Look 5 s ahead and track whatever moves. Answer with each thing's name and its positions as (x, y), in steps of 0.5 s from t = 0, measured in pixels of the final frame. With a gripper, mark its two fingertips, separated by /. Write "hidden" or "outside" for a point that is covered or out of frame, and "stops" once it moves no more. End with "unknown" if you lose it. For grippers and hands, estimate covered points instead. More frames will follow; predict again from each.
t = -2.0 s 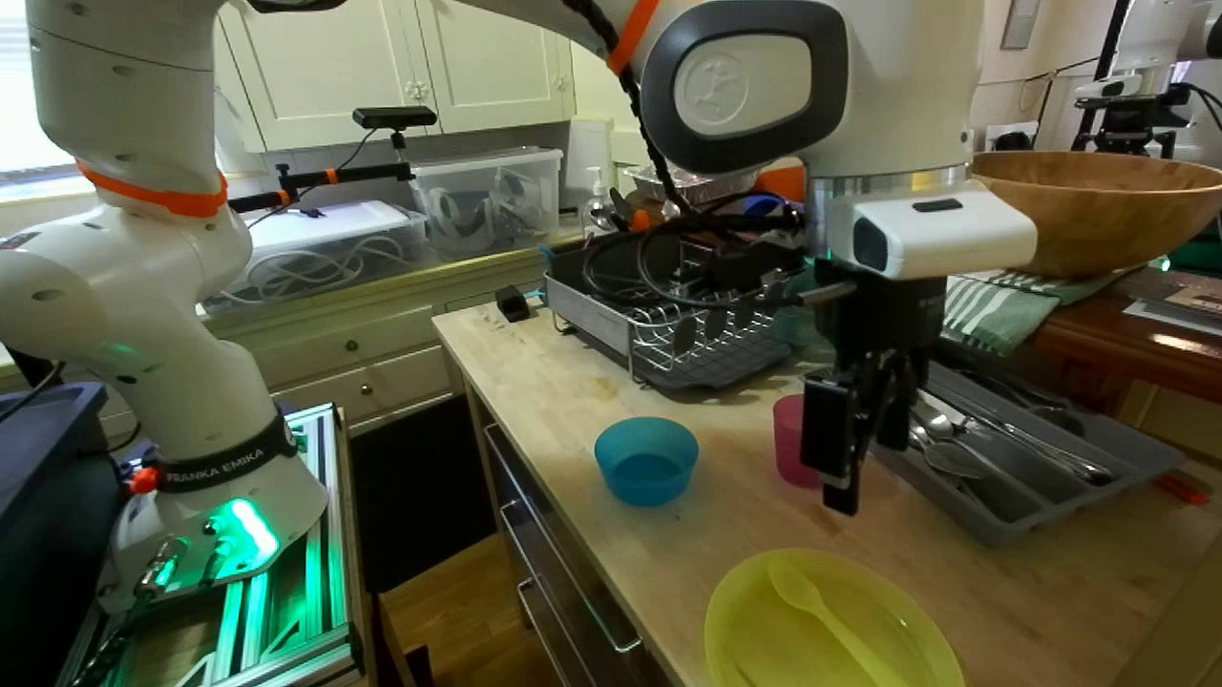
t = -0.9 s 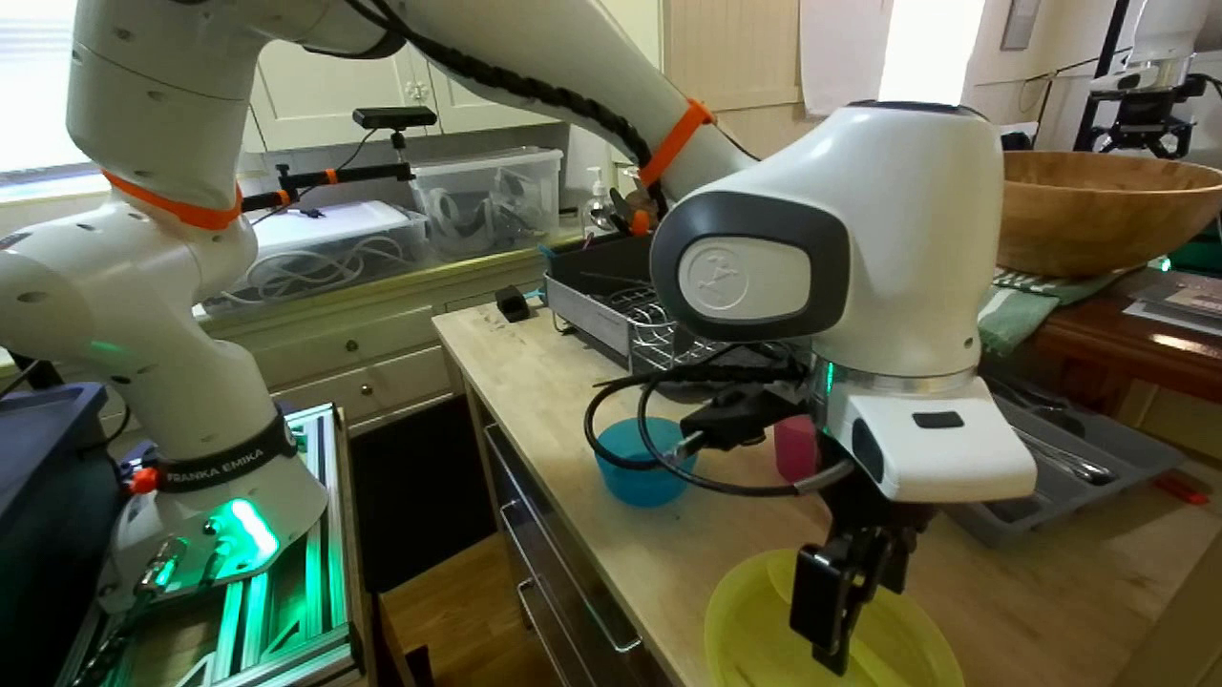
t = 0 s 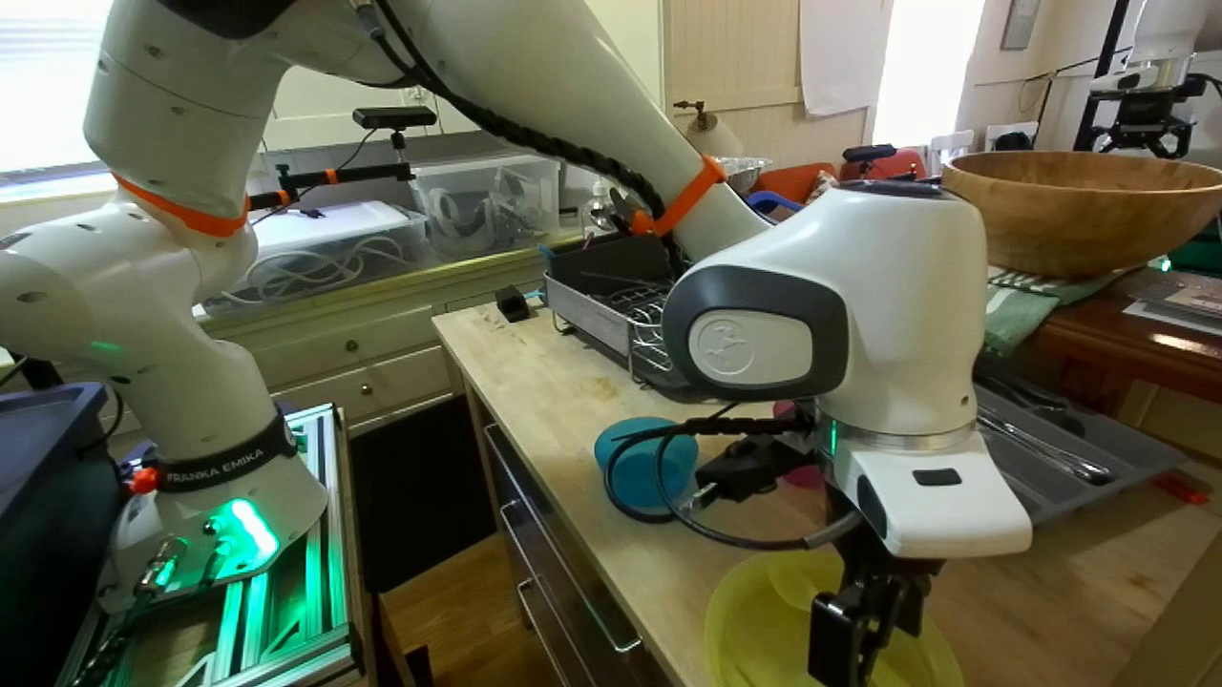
yellow-green plastic spoon: (836, 628) (839, 630) (848, 636) (860, 631) (901, 538) (922, 429) (882, 314) (811, 243) (740, 211) (677, 200) (648, 201)
gripper: outside/(901, 633) outside/(901, 658) outside/(900, 668) (895, 678)/(901, 669) (934, 617)/(939, 609) (979, 461)/(981, 454) (933, 326)/(933, 321) (855, 251)/(854, 247) (775, 216)/(774, 213) (707, 204)/(706, 202) (675, 205)/(673, 203)

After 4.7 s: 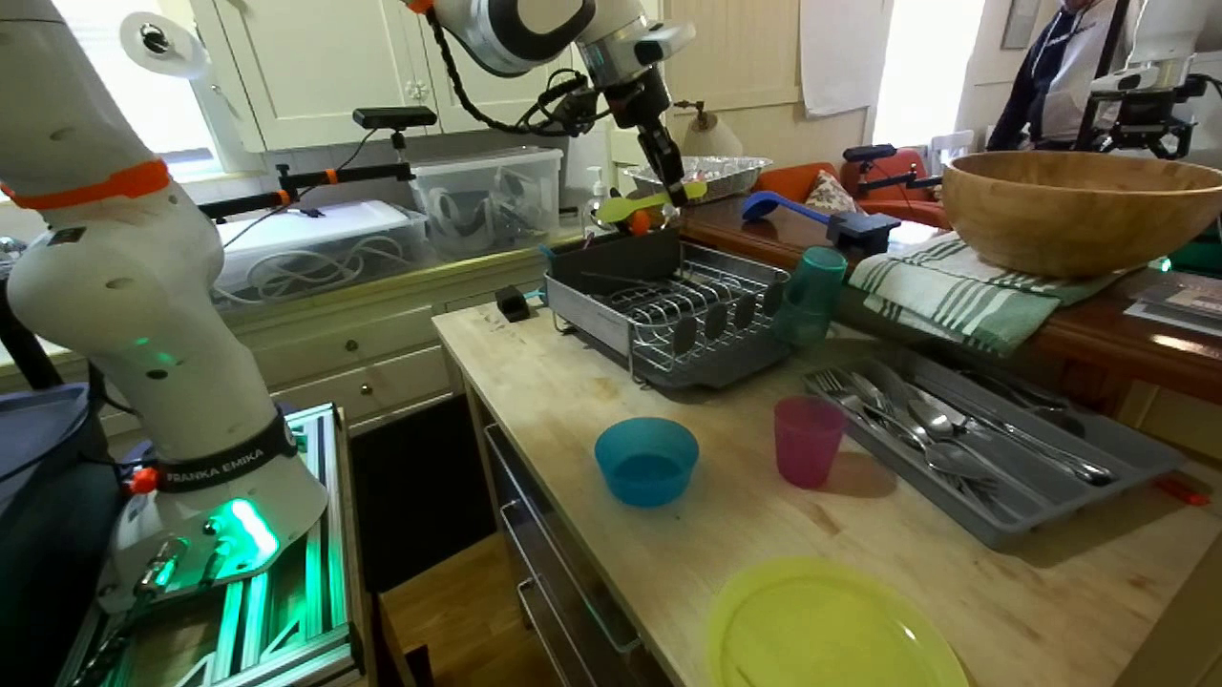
yellow-green plastic spoon: (651, 200) (646, 202) (639, 196) (627, 187) (610, 180) (593, 183) (587, 191) stops
gripper: (681, 205)/(680, 203) (675, 205)/(673, 203) (672, 201)/(670, 199) (659, 179)/(657, 177) (638, 172)/(635, 171) (615, 173)/(613, 172) (610, 184)/(607, 183) (611, 184)/(607, 183) (611, 183)/(608, 183) (622, 175)/(619, 174) (604, 178)/(600, 177)

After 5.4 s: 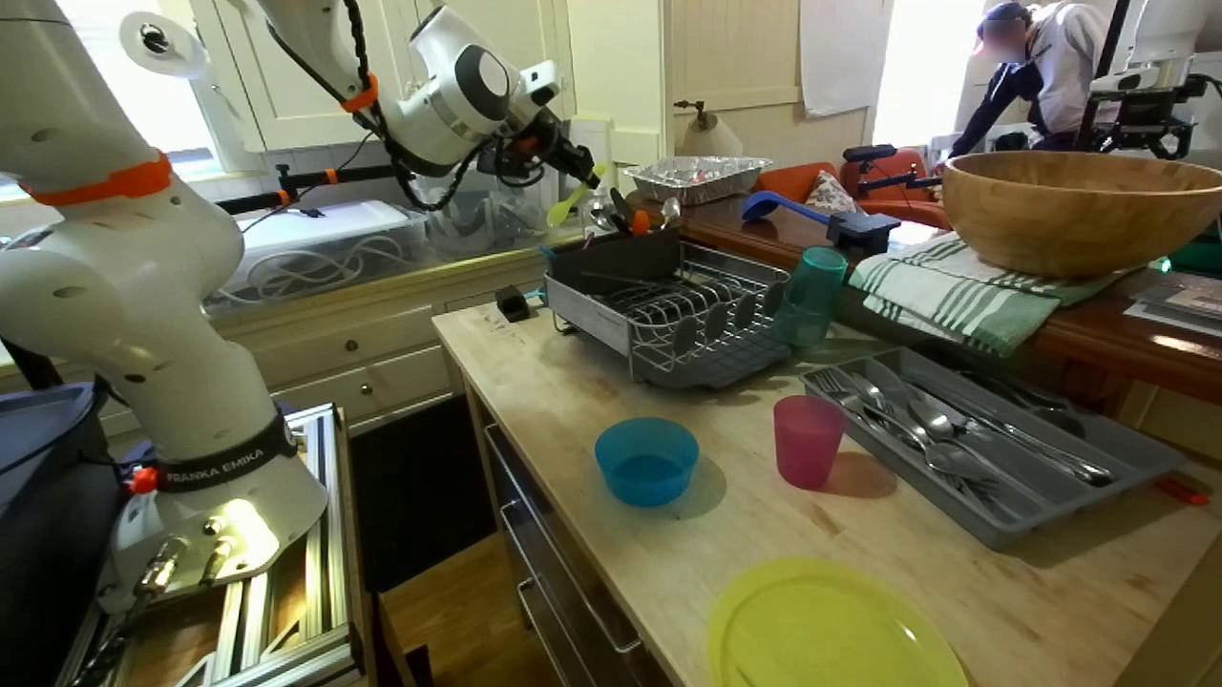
yellow-green plastic spoon: (575, 197) (571, 201) (567, 208) (573, 222) (580, 233) (585, 239) stops
gripper: (596, 184)/(593, 184) (593, 188)/(590, 188) (587, 198)/(585, 198) (594, 208)/(592, 208) (601, 231)/(599, 231) (615, 232)/(610, 232) (626, 225)/(613, 223) (633, 203)/(617, 199) (637, 186)/(620, 176) stops

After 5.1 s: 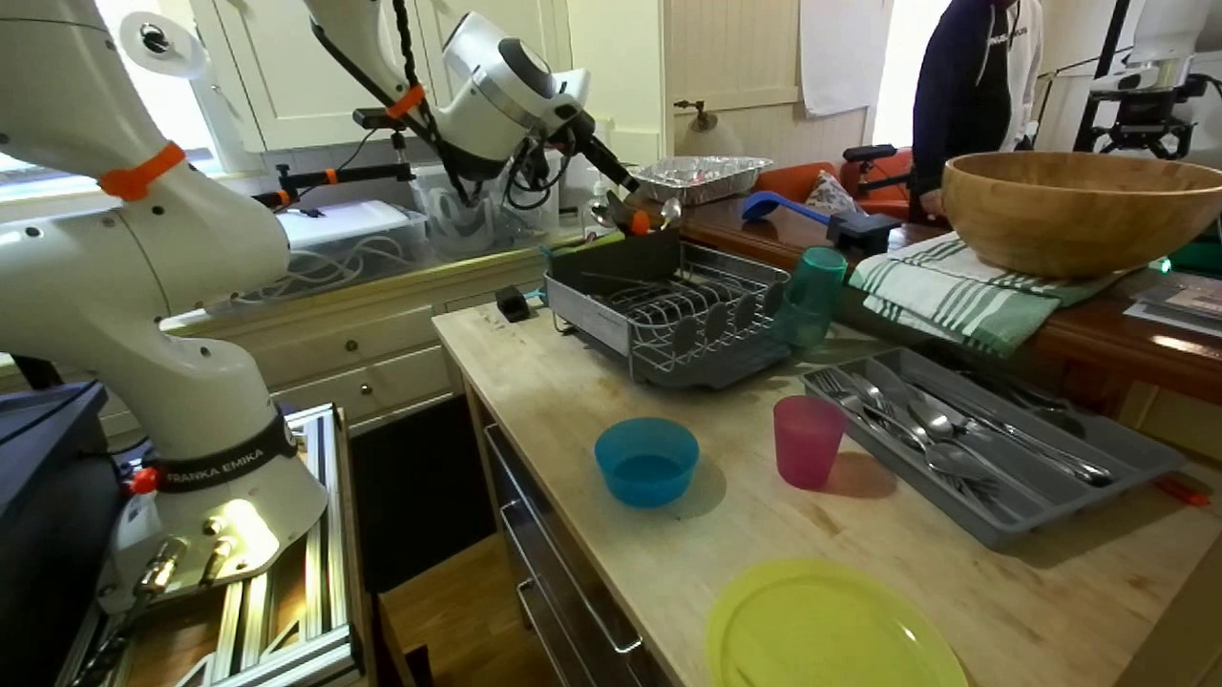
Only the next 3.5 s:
gripper: (636, 189)/(618, 172) (641, 197)/(622, 181) (637, 201)/(613, 189) (647, 181)/(618, 177) (639, 176)/(610, 171) (624, 159)/(595, 154) (598, 152)/(569, 146) (597, 151)/(569, 145)

